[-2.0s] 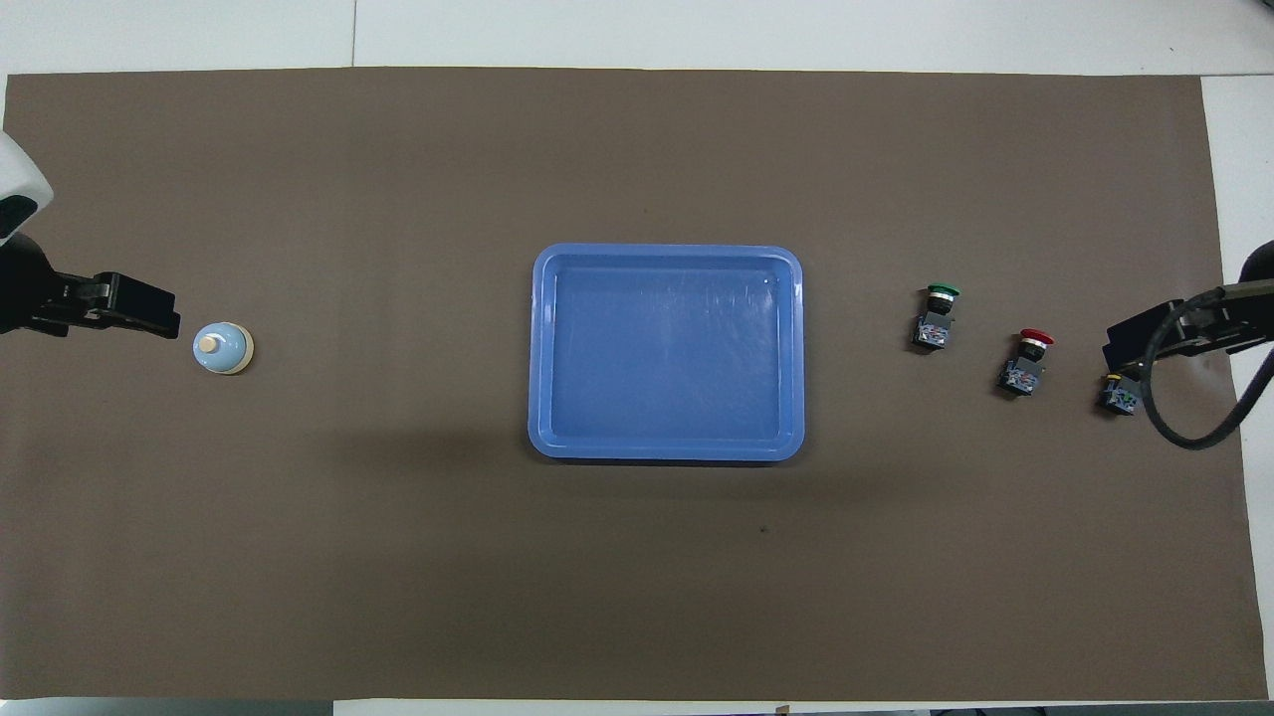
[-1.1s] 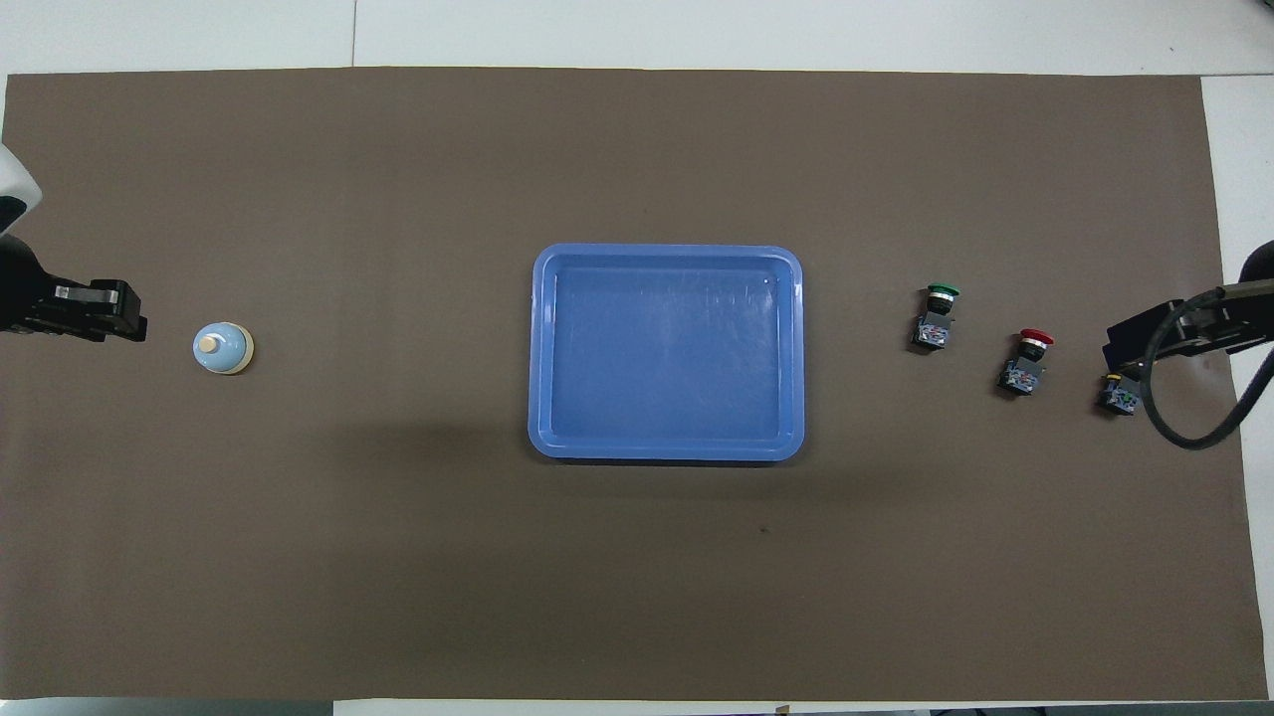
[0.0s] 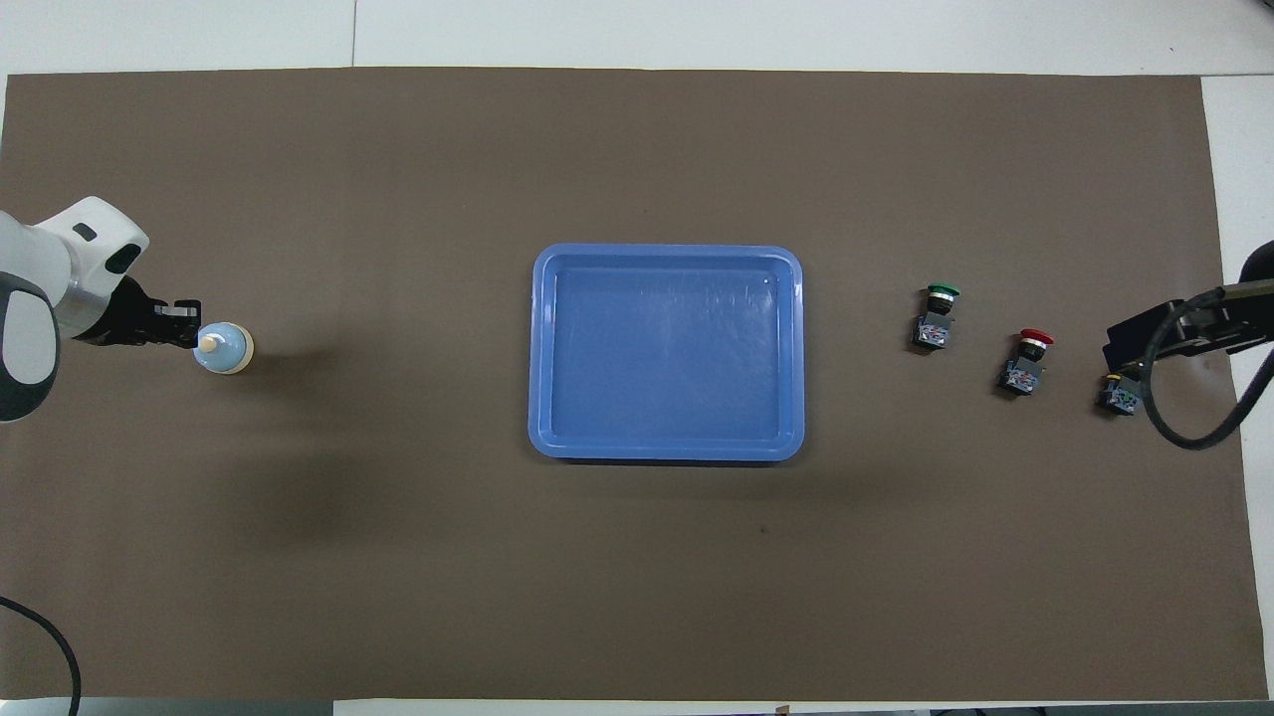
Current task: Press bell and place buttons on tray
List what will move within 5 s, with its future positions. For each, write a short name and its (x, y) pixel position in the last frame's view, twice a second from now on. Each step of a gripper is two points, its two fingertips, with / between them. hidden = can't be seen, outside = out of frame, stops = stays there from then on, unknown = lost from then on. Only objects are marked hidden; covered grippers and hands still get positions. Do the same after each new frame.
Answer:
robot's left gripper: (184, 335)/(183, 335) (203, 340)/(202, 340) (168, 325)/(147, 327) (129, 352)/(28, 360) (140, 359)/(41, 366) (149, 352)/(52, 359) (164, 347)/(68, 353) (171, 341)/(73, 345) (167, 333)/(66, 334) stops
robot's right gripper: (1228, 339)/(1117, 357) (1228, 339)/(1117, 357) (1228, 339)/(1117, 357) (1224, 342)/(1114, 360) (1206, 328)/(1098, 345) (1086, 333)/(998, 334) (993, 329)/(919, 318) (971, 326)/(903, 315) (946, 326)/(916, 321) (930, 305)/(898, 301) (805, 322)/(772, 320)

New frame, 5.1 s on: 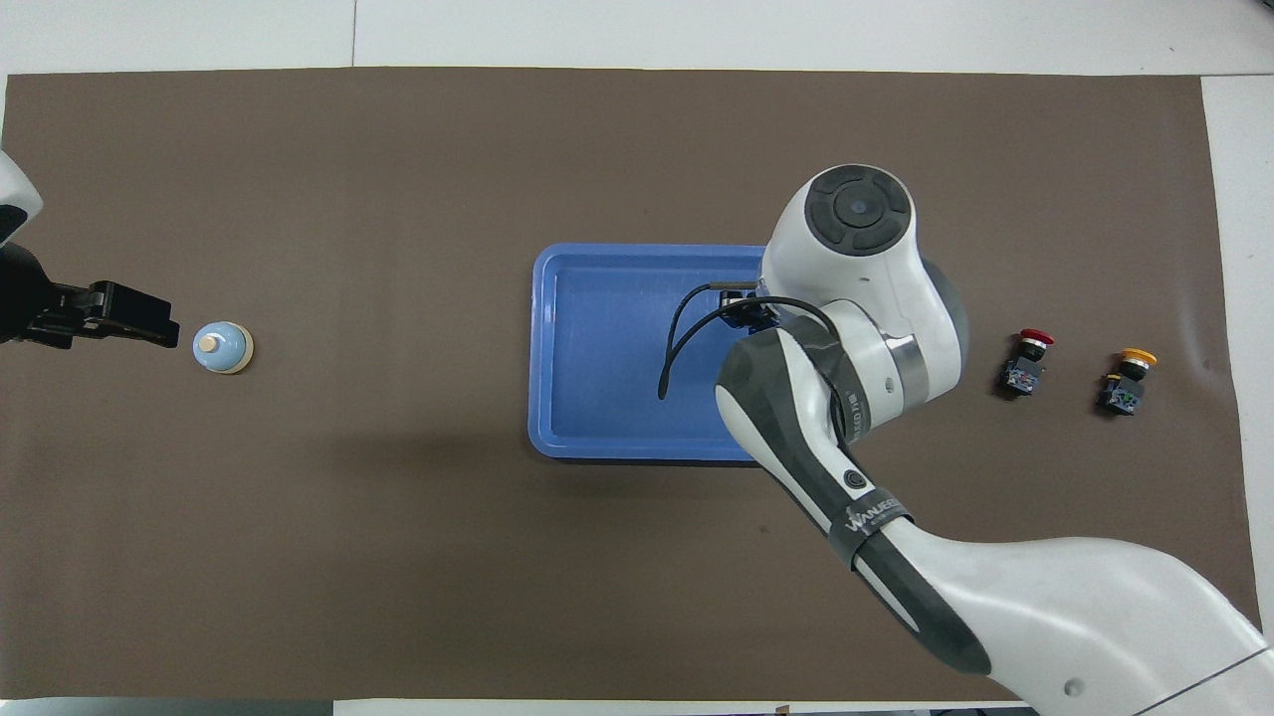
red push button: (1025, 362) (1025, 362) (1025, 362) (1025, 362) (1025, 362) (1025, 362) (1025, 362) (1025, 362) (1023, 358) (970, 317) (832, 307)
robot's right gripper: (791, 326)/(759, 325) (753, 344)/(723, 341) (765, 344)/(720, 336) (937, 306)/(857, 285) (1042, 332)/(964, 307) (1074, 357)/(1001, 334) (1073, 380)/(1004, 358) (1064, 381)/(1002, 362) (1040, 382)/(1010, 373) (996, 337)/(963, 331) (862, 320)/(826, 320)

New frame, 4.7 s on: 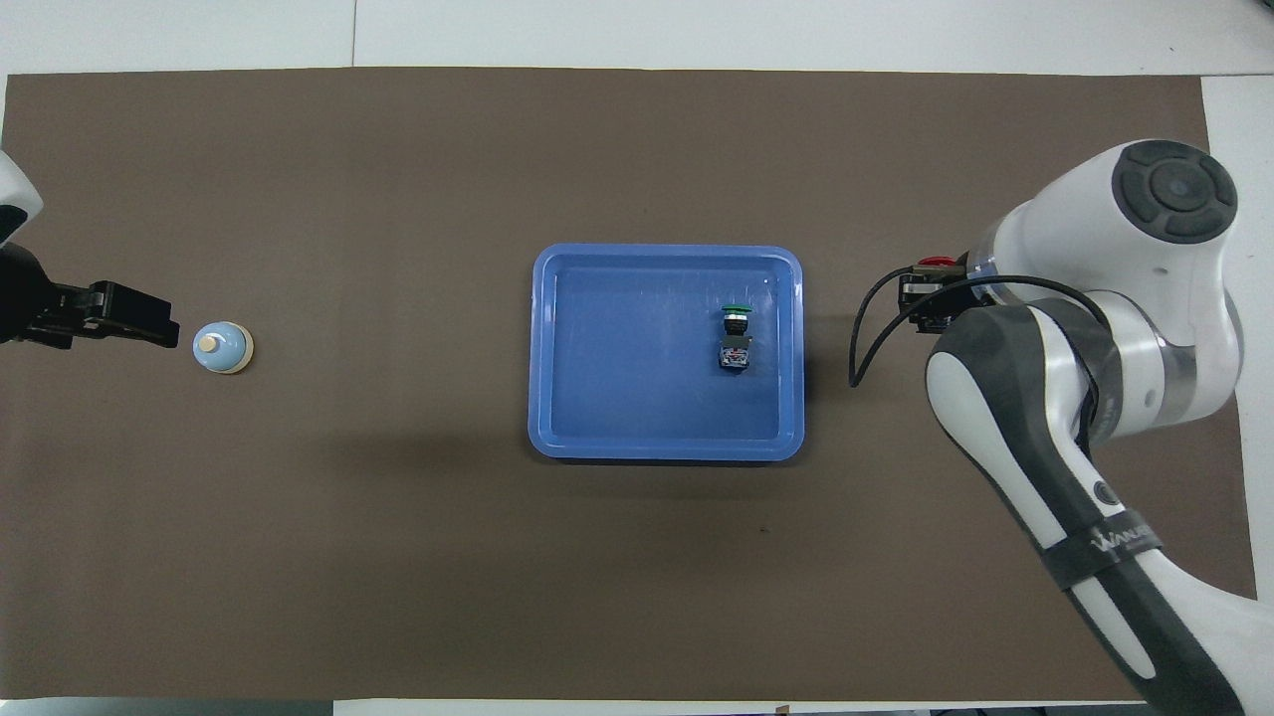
red push button: (934, 290) (760, 318) hidden hidden (673, 362) stops
robot's right gripper: (950, 315)/(915, 313) (787, 339)/(752, 340) (691, 357)/(659, 362) (691, 374)/(662, 378) (709, 369)/(657, 370) (904, 299)/(821, 287) (1125, 303)/(1039, 294) (1200, 362)/(1121, 350) (1200, 401)/(1124, 388) (1181, 393)/(1107, 379) (1158, 392)/(1091, 380)

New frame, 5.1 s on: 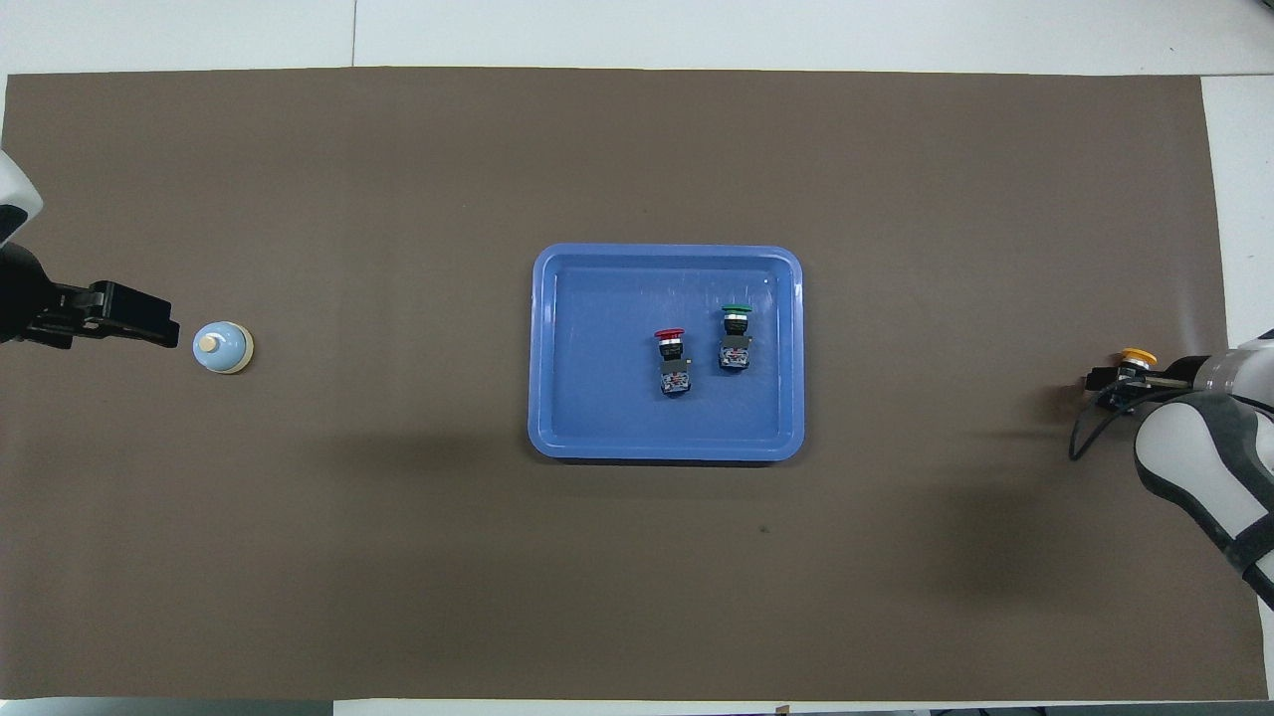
yellow push button: (1127, 382) (1039, 352) (951, 322) (878, 296) hidden hidden hidden (605, 376) stops
robot's right gripper: (1148, 389)/(1095, 380) (1130, 377)/(1101, 373) (1025, 302)/(993, 301) (804, 326)/(770, 329) (669, 356)/(639, 360) (630, 357)/(601, 362) (621, 376)/(592, 381) (640, 375)/(582, 384) (785, 306)/(703, 304) (1027, 280)/(937, 286) (1177, 348)/(1073, 354)

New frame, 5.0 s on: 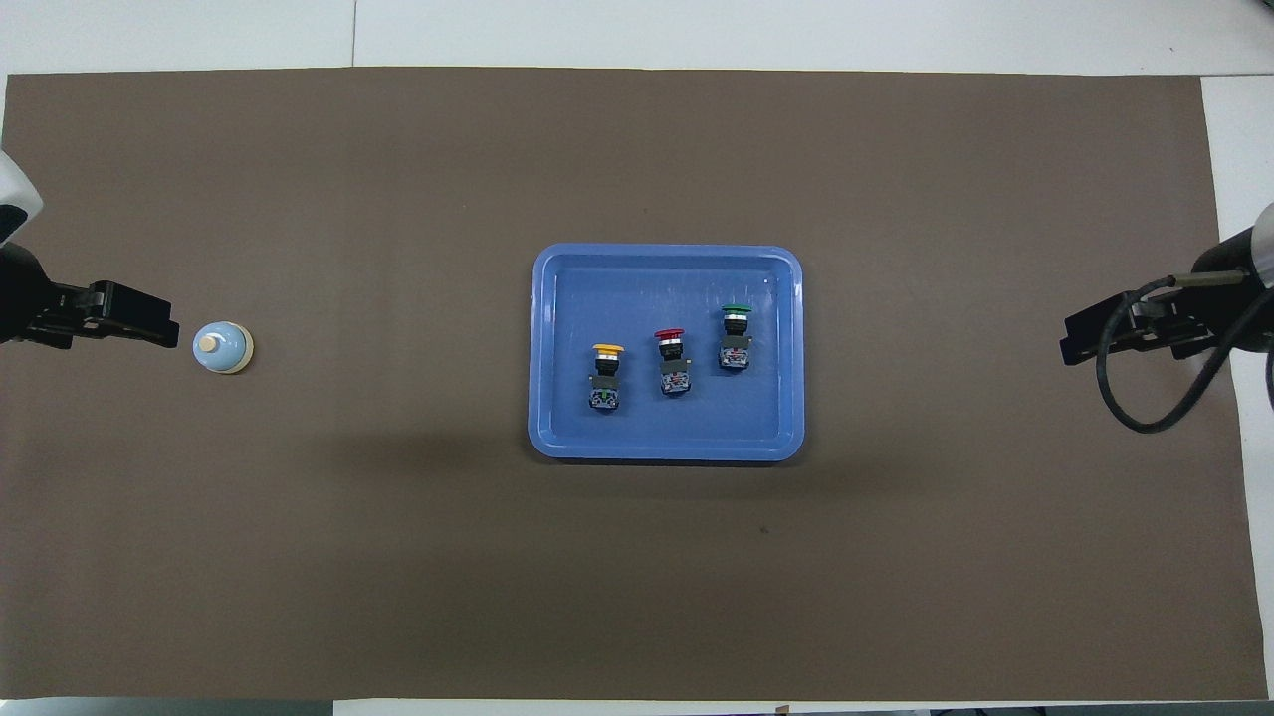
robot's left gripper: (161, 333)/(60, 335) (154, 323)/(57, 327) (125, 317)/(120, 317) (189, 327)/(187, 327) (207, 335)/(198, 336) (196, 323)/(120, 327) (153, 368)/(57, 371) (169, 350)/(75, 351) (181, 351)/(88, 351) (199, 350)/(105, 347) (191, 336)/(94, 335)
robot's right gripper: (1177, 348)/(1073, 354) (1178, 354)/(1074, 361) (1219, 355)/(1106, 362) stops

